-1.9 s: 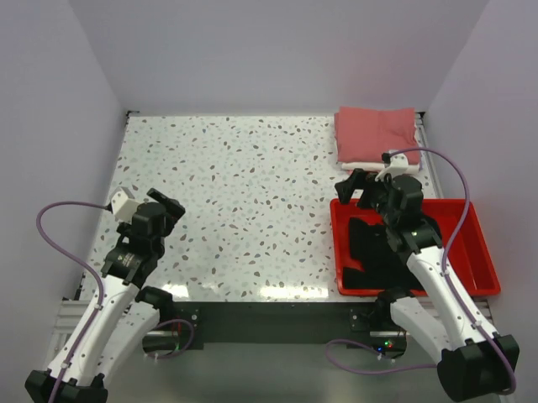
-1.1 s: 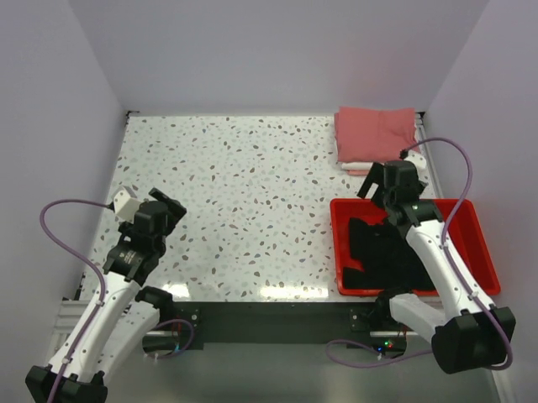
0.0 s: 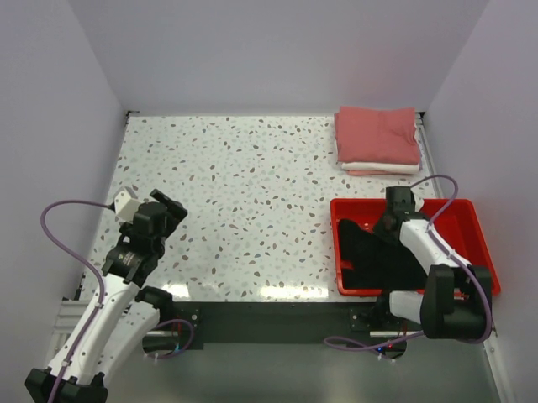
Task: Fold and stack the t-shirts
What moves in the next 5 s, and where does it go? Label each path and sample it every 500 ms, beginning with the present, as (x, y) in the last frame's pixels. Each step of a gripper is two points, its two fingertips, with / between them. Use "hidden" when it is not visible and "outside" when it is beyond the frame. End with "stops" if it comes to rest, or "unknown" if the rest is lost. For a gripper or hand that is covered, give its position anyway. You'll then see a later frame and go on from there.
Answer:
black t-shirt: (384, 255) (387, 245) (380, 200) (324, 142) (236, 152) (247, 191) (250, 201) (250, 201) (250, 201) (250, 200) (242, 194)
robot's left gripper: (158, 226)/(179, 204) (161, 226)/(182, 205) (164, 225)/(185, 205) (170, 225)/(192, 206) (172, 227)/(195, 208) (170, 237)/(192, 216) (182, 245)/(202, 227) (197, 235)/(199, 234) (193, 225)/(193, 225) (192, 230)/(192, 230) (175, 206)/(175, 206)
robot's right gripper: (377, 235)/(380, 236) (399, 197)/(400, 197) (403, 144)/(404, 145) (312, 72)/(313, 72) (237, 58)/(238, 57) (277, 176)/(284, 175) (288, 186)/(317, 181) (296, 202)/(325, 194) (288, 180)/(318, 180) (304, 170)/(308, 171) (311, 162)/(311, 162)

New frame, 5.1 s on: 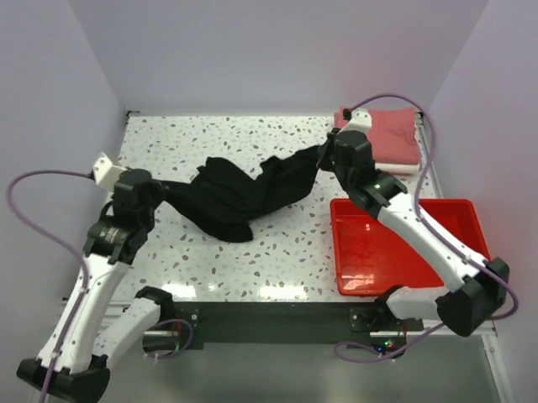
black t-shirt: (240, 192) (193, 191) (228, 203) (233, 193) (233, 199) (233, 201) (232, 197) (230, 187) stops
robot's left gripper: (156, 182)/(156, 182) (28, 171)/(28, 171) (59, 148)/(59, 148) (123, 151)/(141, 131) (127, 166)/(147, 144) (155, 239)/(174, 217) (153, 237)/(173, 217) (147, 221)/(166, 201) (158, 224)/(177, 202) (172, 240)/(193, 220) (170, 244)/(191, 224)
robot's right gripper: (321, 148)/(321, 148) (374, 124)/(375, 124) (361, 106)/(361, 107) (296, 103)/(316, 104) (290, 120)/(315, 120) (275, 208)/(301, 200) (272, 215)/(297, 208) (265, 200)/(290, 193) (271, 227)/(293, 211) (285, 252)/(302, 237) (294, 238)/(295, 236)

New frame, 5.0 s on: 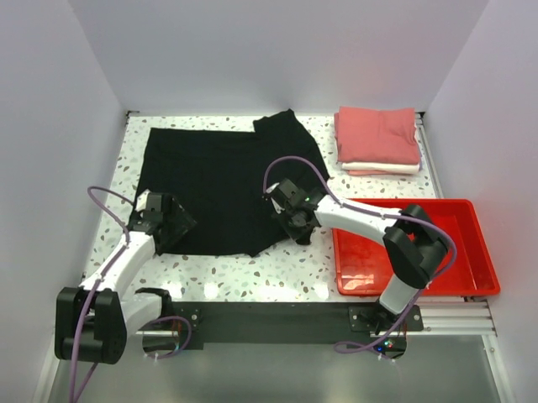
black t-shirt: (229, 187) (220, 179) (220, 178) (220, 178) (220, 178) (220, 178) (220, 178) (221, 178) (227, 180) (232, 187) (234, 193)
robot's left gripper: (169, 244)/(191, 225) (164, 230)/(185, 210) (157, 231)/(177, 210) (153, 234)/(172, 212) (152, 235)/(171, 213) (153, 239)/(172, 217) stops
robot's right gripper: (293, 236)/(294, 234) (265, 188)/(267, 186) (253, 180)/(273, 162) (254, 202)/(279, 195) (250, 198)/(271, 198) (251, 189)/(266, 190) (261, 190)/(268, 189) (267, 188)/(267, 188) (290, 214)/(290, 214) (313, 243)/(313, 243) (320, 267)/(320, 267)

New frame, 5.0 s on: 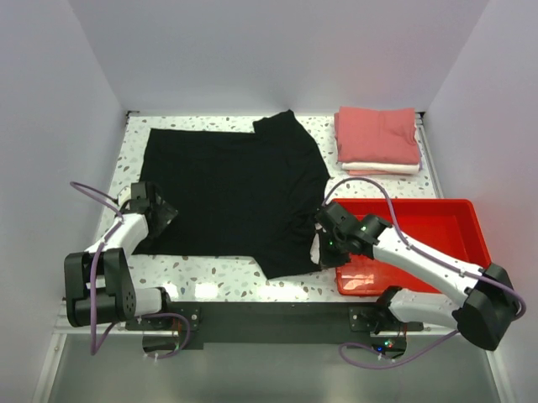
robot's left gripper: (151, 239)/(170, 218) (151, 241)/(170, 220) (150, 232)/(168, 210) (151, 213)/(170, 192) (148, 205)/(166, 186) (147, 201)/(165, 181) (155, 219)/(173, 198) (157, 226)/(175, 205) (156, 227)/(174, 206) (153, 227)/(170, 205) (139, 251)/(151, 224)
robot's right gripper: (320, 267)/(320, 267) (307, 287)/(333, 284) (273, 233)/(302, 225) (280, 187)/(306, 185) (271, 174)/(295, 172) (269, 163)/(292, 160) (257, 213)/(281, 202) (272, 260)/(296, 250) (272, 280)/(297, 269) (268, 258)/(294, 246) (279, 236)/(305, 229)

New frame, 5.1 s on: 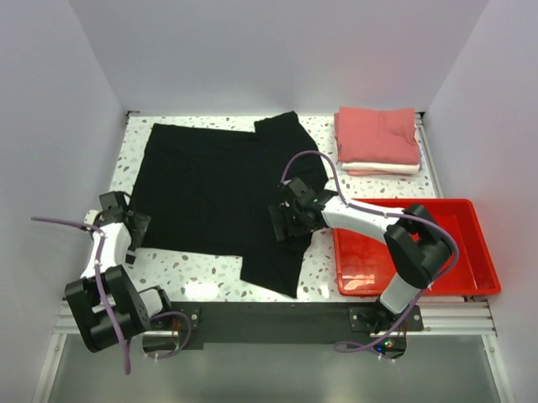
black t-shirt: (231, 194) (231, 194) (231, 194) (231, 194) (231, 194) (231, 195) (232, 199) (234, 208) (235, 212) (234, 203) (234, 196)
robot's left gripper: (133, 256)/(144, 229) (115, 262)/(121, 238) (114, 246)/(119, 234) (119, 239)/(119, 239) (118, 237)/(118, 237) (119, 239)/(119, 239) (120, 242)/(120, 242) (117, 246)/(117, 246) (116, 241)/(116, 241) (122, 225)/(122, 225) (119, 214)/(119, 214)
robot's right gripper: (278, 238)/(304, 231) (276, 234)/(301, 226) (276, 235)/(302, 227) (277, 235)/(302, 227) (263, 279)/(279, 255) (275, 299)/(284, 279) (282, 291)/(285, 286) (288, 312)/(288, 312) (289, 288)/(289, 288) (299, 241)/(300, 241) (303, 214)/(303, 214)

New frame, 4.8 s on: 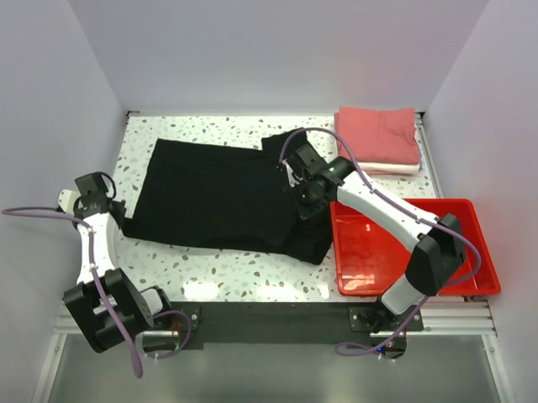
robot's left gripper: (120, 216)/(120, 216) (127, 203)/(127, 203) (126, 203)/(126, 203) (130, 201)/(131, 199) (122, 199)/(135, 173) (146, 216)/(162, 193) (148, 224)/(165, 201) (147, 221)/(165, 199) (147, 218)/(164, 196) (138, 217)/(152, 194) (137, 217)/(152, 194)
robot's right gripper: (302, 218)/(302, 217) (302, 205)/(303, 205) (302, 197)/(303, 197) (301, 194)/(303, 194) (291, 181)/(316, 173) (274, 219)/(296, 212) (254, 210)/(275, 204) (251, 198)/(272, 190) (280, 234)/(303, 227) (284, 238)/(308, 232) (269, 243)/(291, 235)

